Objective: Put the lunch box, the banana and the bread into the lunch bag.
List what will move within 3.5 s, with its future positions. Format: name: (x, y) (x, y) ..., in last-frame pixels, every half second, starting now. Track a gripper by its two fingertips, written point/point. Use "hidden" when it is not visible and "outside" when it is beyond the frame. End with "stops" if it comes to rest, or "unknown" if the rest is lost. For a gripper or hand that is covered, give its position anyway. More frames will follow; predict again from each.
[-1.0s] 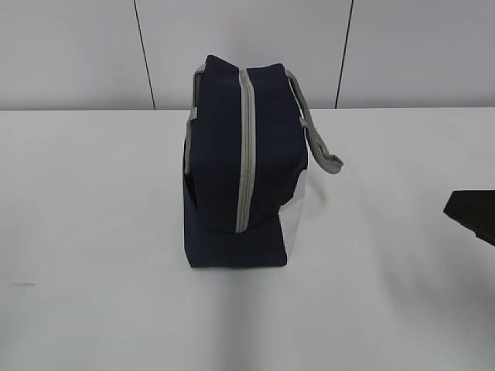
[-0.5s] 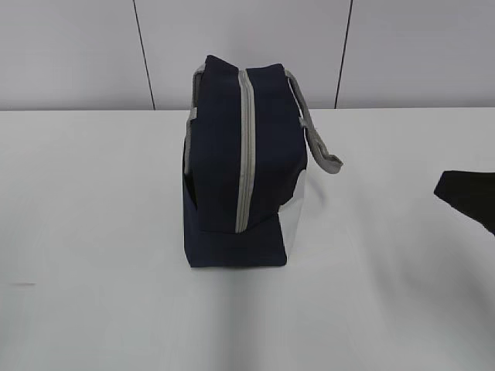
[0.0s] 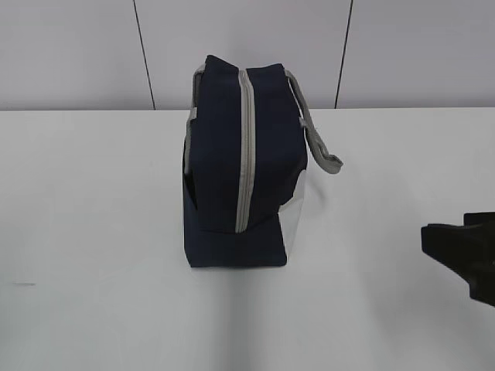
robot's right gripper: (432, 243)/(468, 229) outside outside stops

